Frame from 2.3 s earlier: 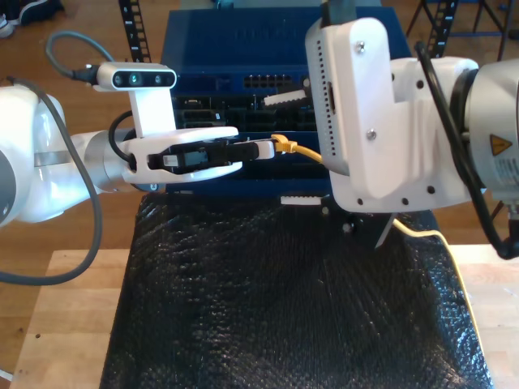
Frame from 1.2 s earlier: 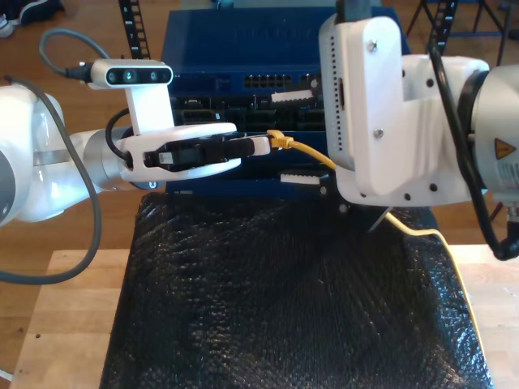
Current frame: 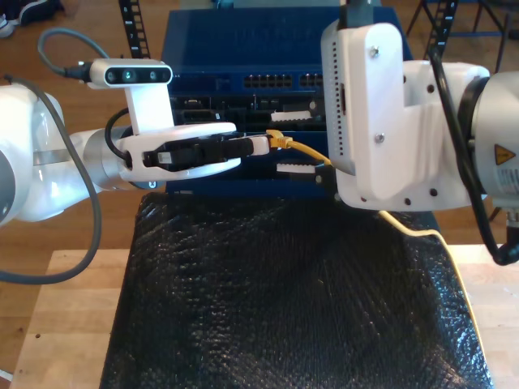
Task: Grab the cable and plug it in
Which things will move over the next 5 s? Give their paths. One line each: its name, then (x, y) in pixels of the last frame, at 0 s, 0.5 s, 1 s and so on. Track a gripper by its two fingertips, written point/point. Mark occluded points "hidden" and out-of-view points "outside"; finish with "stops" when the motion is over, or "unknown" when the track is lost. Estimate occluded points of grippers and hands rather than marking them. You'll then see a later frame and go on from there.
yellow ethernet cable: (399, 225) (399, 223) (399, 222) (399, 221) (403, 218) (407, 212) (407, 212) (408, 212) (411, 212) stops
robot's left gripper: (269, 151)/(263, 152) (269, 146)/(262, 147) (269, 147)/(262, 148) (269, 147)/(263, 148) (270, 147)/(263, 148) (270, 148)/(263, 149) (270, 147)/(263, 148) (270, 147)/(263, 148) (269, 147)/(263, 148) (270, 148)/(248, 150) (279, 146)/(232, 151)
robot's right gripper: (293, 162)/(289, 122) (293, 161)/(289, 122) (293, 160)/(289, 123) (292, 157)/(289, 122) (291, 153)/(288, 126) (291, 147)/(289, 123) (291, 146)/(289, 124) (290, 146)/(289, 125) (289, 145)/(288, 130) (289, 148)/(288, 137) (289, 146)/(288, 134)

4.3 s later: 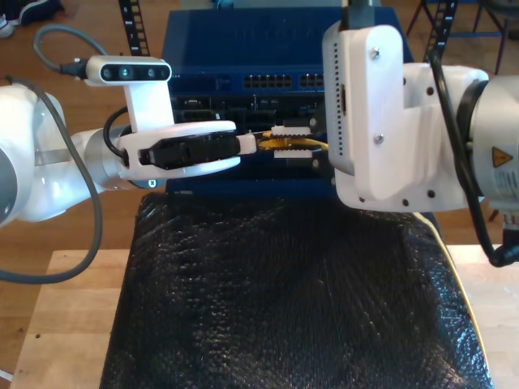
yellow ethernet cable: (414, 213) (414, 210) (415, 205) (419, 194) (442, 190) (479, 191) (495, 190) (496, 188) (490, 195) (484, 202) (483, 205)
robot's left gripper: (269, 148)/(250, 150) (275, 146)/(238, 151) (282, 141)/(238, 147) (219, 121)/(196, 127) (166, 140)/(153, 150) (128, 172)/(120, 198) (62, 212)/(49, 253) outside outside outside outside
robot's right gripper: (289, 148)/(288, 137) (289, 147)/(288, 136) (292, 136)/(291, 125) (312, 112)/(312, 101) (339, 89)/(340, 79) (376, 97)/(378, 88) (401, 107)/(403, 99) (407, 122)/(409, 115) (409, 147)/(410, 139) (411, 172)/(412, 165) (416, 180)/(418, 173)

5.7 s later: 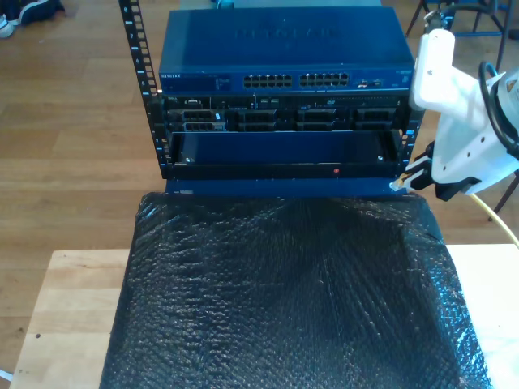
yellow ethernet cable: (485, 207) (486, 214) (486, 220) (486, 208) (480, 206) (473, 209) (462, 219) (458, 228) (451, 236) (446, 245) (446, 245)
robot's right gripper: (421, 183)/(422, 177) (424, 189)/(425, 183) (423, 201)/(424, 194) (426, 181)/(427, 175) (427, 173)/(429, 166) (391, 150)/(393, 142) (379, 139)/(381, 132) (377, 139)/(378, 132) (376, 144)/(377, 137) (370, 167)/(370, 160) (371, 156)/(371, 149)

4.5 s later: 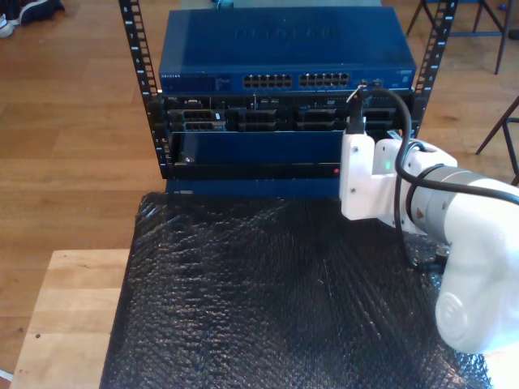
yellow ethernet cable: (446, 245) (446, 245) (446, 241) (446, 241) (442, 236) (434, 217) (436, 211) (438, 210) (435, 212) (432, 214) (429, 214)
robot's right gripper: (370, 167)/(370, 160) (371, 156)/(371, 149) (372, 148)/(373, 141) (368, 145)/(369, 138) (360, 143)/(362, 137) (339, 113)/(340, 107) (344, 112)/(346, 107) (357, 96)/(358, 91) (358, 101)/(360, 97) (354, 98)/(356, 93) (352, 97)/(353, 93)

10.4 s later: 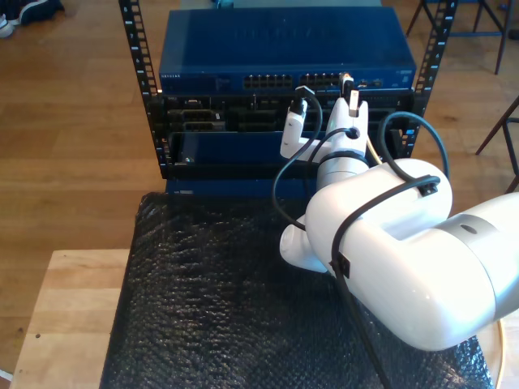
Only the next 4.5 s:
robot's right gripper: (351, 90)/(352, 86) (351, 89)/(352, 85) (349, 90)/(350, 86) (352, 85)/(353, 81) (348, 96)/(352, 82) (350, 103)/(355, 84) (361, 108)/(368, 80) (390, 119)/(401, 82) (450, 129)/(460, 83) outside

